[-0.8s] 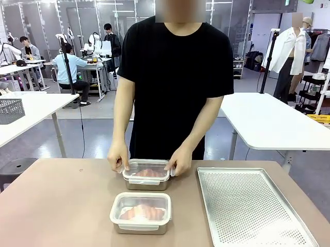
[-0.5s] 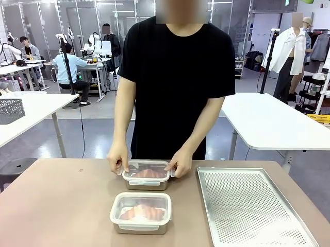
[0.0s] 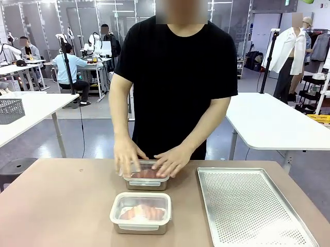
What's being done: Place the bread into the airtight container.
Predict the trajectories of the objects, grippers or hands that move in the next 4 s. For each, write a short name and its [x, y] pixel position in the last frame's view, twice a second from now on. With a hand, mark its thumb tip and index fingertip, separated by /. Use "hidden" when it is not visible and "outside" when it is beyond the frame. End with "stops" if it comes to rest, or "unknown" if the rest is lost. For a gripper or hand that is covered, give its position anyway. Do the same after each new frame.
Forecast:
hand on the left: [147, 158]/[139, 170] [151, 175]/[140, 186] [142, 170]/[130, 182] [133, 165]/[120, 177] [124, 163]/[118, 177] [118, 153]/[114, 157] [126, 158]/[122, 162] [148, 155]/[146, 159] [143, 156]/[140, 161]
hand on the right: [155, 156]/[153, 168] [141, 173]/[153, 186] [153, 171]/[163, 183] [166, 168]/[173, 179] [172, 161]/[179, 178] [188, 154]/[191, 156] [188, 158]/[192, 162] [194, 158]/[198, 163] [199, 158]/[202, 162]

